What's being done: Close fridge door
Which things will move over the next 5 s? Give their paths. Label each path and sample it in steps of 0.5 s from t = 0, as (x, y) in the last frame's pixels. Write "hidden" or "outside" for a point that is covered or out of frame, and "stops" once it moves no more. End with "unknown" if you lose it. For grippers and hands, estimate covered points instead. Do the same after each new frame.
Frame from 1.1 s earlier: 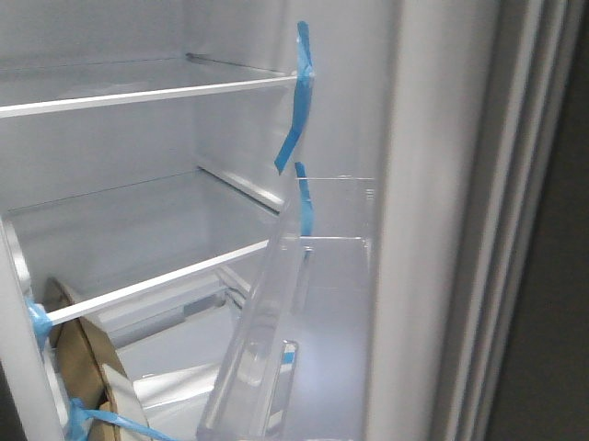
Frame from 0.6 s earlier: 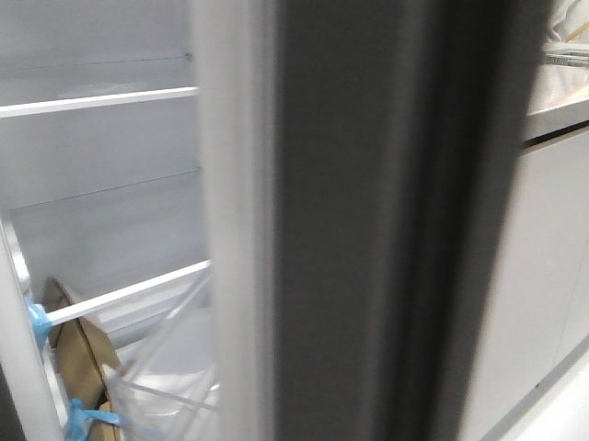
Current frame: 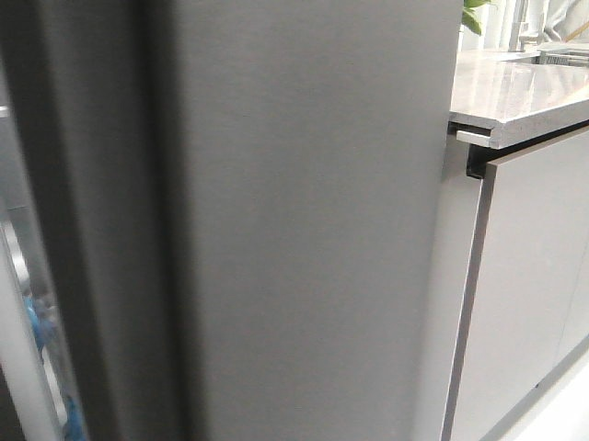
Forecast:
dark gray fridge door: (244, 211) (231, 212) (218, 212) stops

